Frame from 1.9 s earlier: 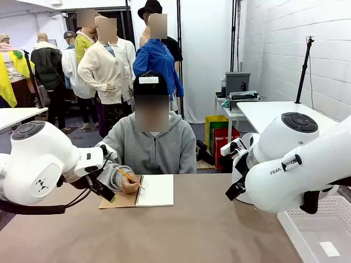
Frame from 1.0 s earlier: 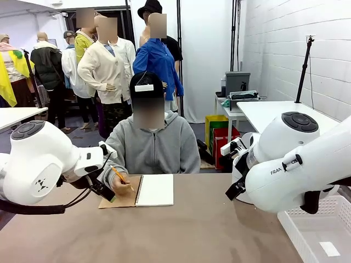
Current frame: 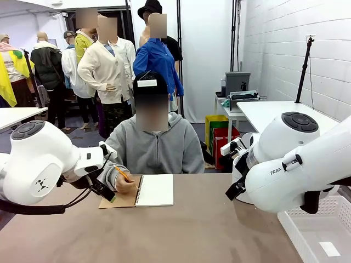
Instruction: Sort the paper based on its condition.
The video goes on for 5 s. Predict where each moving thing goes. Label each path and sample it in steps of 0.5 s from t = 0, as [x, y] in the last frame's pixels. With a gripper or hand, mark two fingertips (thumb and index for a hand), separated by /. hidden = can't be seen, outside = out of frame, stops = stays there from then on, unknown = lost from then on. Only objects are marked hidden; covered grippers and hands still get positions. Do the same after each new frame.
orange pencil: [127, 178] [140, 173] [147, 178] [148, 176] [148, 175] [147, 175] [149, 177] [152, 174] [151, 172] [149, 173] [142, 175]
hand on the left: [134, 183]/[136, 187] [146, 176]/[148, 181] [151, 179]/[153, 185] [153, 179]/[154, 184] [153, 178]/[155, 184] [152, 178]/[154, 184] [154, 179]/[156, 185] [157, 178]/[159, 182] [157, 176]/[159, 179] [155, 177]/[157, 181] [147, 178]/[148, 183]
hand on the right: outside [161, 161]/[162, 166] [161, 168]/[162, 173] [161, 168]/[163, 173] [161, 168]/[163, 173] [161, 168]/[163, 173] [161, 168]/[163, 173] [161, 168]/[163, 173] [161, 168]/[163, 173] [161, 168]/[163, 173] [161, 171]/[162, 176]
robot's left gripper: [115, 201]/[99, 190] [113, 192]/[98, 178] [118, 170]/[102, 153] [117, 168]/[101, 151] [118, 168]/[102, 151] [125, 175]/[113, 160] [96, 147]/[86, 134] [86, 138]/[76, 124] [79, 128]/[66, 114] stops
robot's right gripper: [248, 186]/[230, 199] [240, 194]/[221, 207] [227, 179]/[207, 191] [225, 162]/[205, 173] [224, 163]/[205, 174] [216, 158]/[195, 167] [216, 139]/[196, 146] [225, 118]/[204, 125] [224, 106]/[202, 113] stops

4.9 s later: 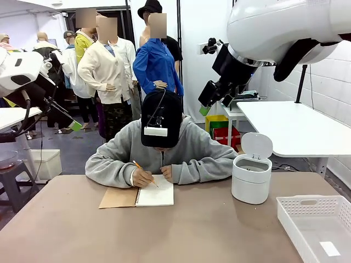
orange pencil: [146, 174] [125, 182] [129, 184] [131, 185] [132, 186] [132, 187] [130, 185] [127, 183] [126, 176] [133, 172] [140, 167]
white sheet of notebook paper: [156, 190] [156, 190] [156, 190] [156, 190] [156, 182] [157, 173] [159, 172] [161, 173] [160, 173] [154, 166] [150, 160]
hand on the left: [151, 176]/[154, 181] [129, 186]/[128, 192] [134, 188]/[131, 196] [136, 189]/[133, 198] [136, 190]/[133, 198] [137, 191]/[134, 199] [135, 191]/[132, 199] [132, 190]/[129, 198] [131, 180]/[126, 185] [141, 174]/[137, 179] [149, 167]/[147, 173]
hand on the right: [161, 168]/[163, 173] [158, 182]/[159, 191] [150, 187]/[150, 196] [150, 187]/[155, 192] [155, 182]/[160, 185] [161, 177]/[166, 176] [164, 176]/[167, 176] [168, 175]/[167, 177] [169, 173]/[165, 177] [162, 163]/[155, 166] [156, 155]/[148, 158]

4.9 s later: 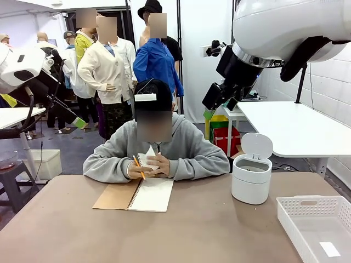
spiral notebook with brown cover: [135, 194] [135, 194] [135, 194] [135, 194] [135, 194] [135, 194] [135, 194] [132, 194] [124, 196] [120, 196] [120, 196]
orange pencil: [139, 168] [144, 161] [147, 157] [149, 156] [130, 157] [124, 157] [115, 153] [119, 150] [127, 171] [133, 180] [130, 182]
white sheet of notebook paper: [149, 160] [154, 161] [156, 161] [157, 159] [184, 165] [217, 196] [222, 202] [221, 201] stops
white sheet of notebook paper: [152, 195] [152, 195] [152, 195] [152, 195] [152, 195] [152, 195] [152, 195] [150, 194] [142, 194] [138, 195] [138, 195]
hand on the left: [149, 169]/[146, 174] [150, 160]/[150, 166] [151, 155]/[154, 161] [153, 154]/[156, 159] [137, 151]/[132, 155] [131, 151]/[123, 155] [122, 147]/[115, 150] [119, 143]/[123, 149] [130, 169]/[134, 176] [138, 181]/[140, 187] [134, 183]/[136, 190]
hand on the right: [156, 155]/[147, 158] [157, 154]/[152, 159] [156, 152]/[153, 158] [151, 147]/[146, 154] [172, 152]/[176, 159] [193, 193]/[206, 203] [178, 181]/[181, 189] [167, 183]/[166, 189] [157, 183]/[156, 189] [154, 182]/[152, 188] [154, 182]/[152, 188]
robot's right gripper: [228, 110]/[207, 117] [228, 110]/[207, 117] [228, 110]/[207, 117] [228, 110]/[207, 117] [228, 110]/[207, 117] [228, 110]/[207, 117] [228, 110]/[207, 117] [228, 111]/[207, 118] [232, 134]/[209, 141] [236, 158]/[214, 168] [235, 174]/[213, 184]

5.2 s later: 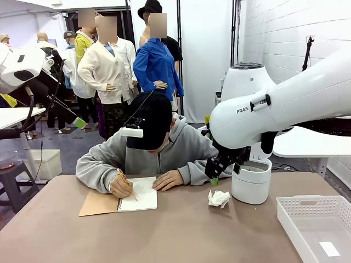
orange pencil: [127, 185] [129, 183] [131, 181] [132, 180] [136, 177] [137, 176] [135, 177] [134, 177] [131, 178] [136, 174] [137, 172]
white sheet of notebook paper: [219, 199] [219, 199] [219, 199] [219, 199] [220, 198] [219, 190] [216, 177] [221, 160] [237, 154] [246, 159] [253, 161]
hand on the left: [131, 185]/[132, 192] [133, 184]/[134, 191] [135, 182]/[137, 189] [137, 181]/[139, 188] [140, 179]/[143, 184] [141, 178]/[143, 183] [139, 179]/[141, 184] [138, 179]/[140, 184] [135, 180]/[137, 186] [140, 176]/[143, 181] [142, 174]/[145, 179]
robot's right gripper: [235, 174]/[214, 184] [231, 185]/[210, 194] [230, 192]/[211, 203] [226, 197]/[207, 208] [227, 195]/[213, 205] [223, 198]/[217, 203] [217, 185]/[216, 186] [221, 158]/[220, 159] [240, 158]/[240, 158] [249, 161]/[248, 162] [256, 162]/[252, 164]

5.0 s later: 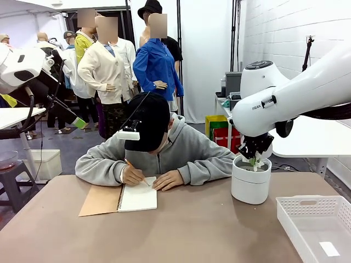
orange pencil: [137, 172] [139, 174] [137, 178] [135, 180] [134, 181] [130, 174] [111, 182] [115, 184] [119, 183] [119, 185] [119, 186]
white sheet of notebook paper: [138, 195] [138, 195] [138, 195] [138, 195] [138, 195] [138, 195] [135, 196] [141, 195] [144, 195] [144, 192] [145, 188]
hand on the left: [142, 174]/[145, 179] [144, 175]/[146, 180] [141, 180]/[143, 185] [140, 182]/[141, 187] [138, 182]/[141, 189] [136, 175]/[138, 181] [117, 189]/[114, 198] [123, 187]/[120, 199] [129, 184]/[125, 197] stops
hand on the right: [154, 182]/[152, 188] [154, 182]/[153, 188] [154, 182]/[153, 188] [154, 182]/[153, 188] [154, 182]/[153, 188] [154, 182]/[153, 188] [153, 183]/[152, 194] [146, 194]/[147, 207] [144, 195]/[142, 207] [144, 191]/[145, 196] [149, 186]/[148, 191]
robot's right gripper: [256, 162]/[252, 164] [262, 159]/[246, 166] [264, 157]/[243, 166] [263, 152]/[240, 160] [262, 152]/[239, 160] [246, 153]/[224, 160] [212, 132]/[190, 139] [198, 111]/[177, 115] [195, 105]/[174, 109] stops

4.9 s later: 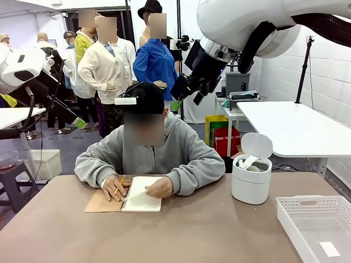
orange pencil: [119, 186] [119, 186] [119, 186] [119, 186] [119, 178] [120, 170] [118, 167] [118, 168] [121, 169] stops
white sheet of notebook paper: [145, 190] [145, 181] [150, 178] [154, 175] [152, 173] [142, 168] [154, 161] [183, 159] [192, 161] [196, 160] [198, 159]
hand on the left: [130, 185]/[124, 199] [129, 186]/[124, 199] [130, 185]/[124, 199] [131, 185]/[123, 199] [130, 177]/[123, 188] [129, 169]/[126, 178] [124, 166]/[124, 172] [124, 166]/[122, 171] [127, 167]/[126, 172] [129, 167]/[128, 173] [130, 168]/[129, 173]
hand on the right: [145, 188]/[146, 193] [161, 178]/[152, 186] [164, 175]/[155, 183] [167, 173]/[158, 180] [165, 171]/[157, 178] [159, 169]/[153, 175] [165, 164]/[160, 170] [181, 162]/[176, 168] [186, 163]/[181, 169] stops
robot's right gripper: [195, 105]/[174, 109] [195, 105]/[174, 109] [195, 105]/[174, 109] [195, 105]/[174, 109] [195, 105]/[174, 109] [195, 105]/[174, 109] [195, 105]/[174, 109] [195, 105]/[174, 109] [195, 105]/[174, 109] [196, 107]/[175, 109] [208, 127]/[185, 118]

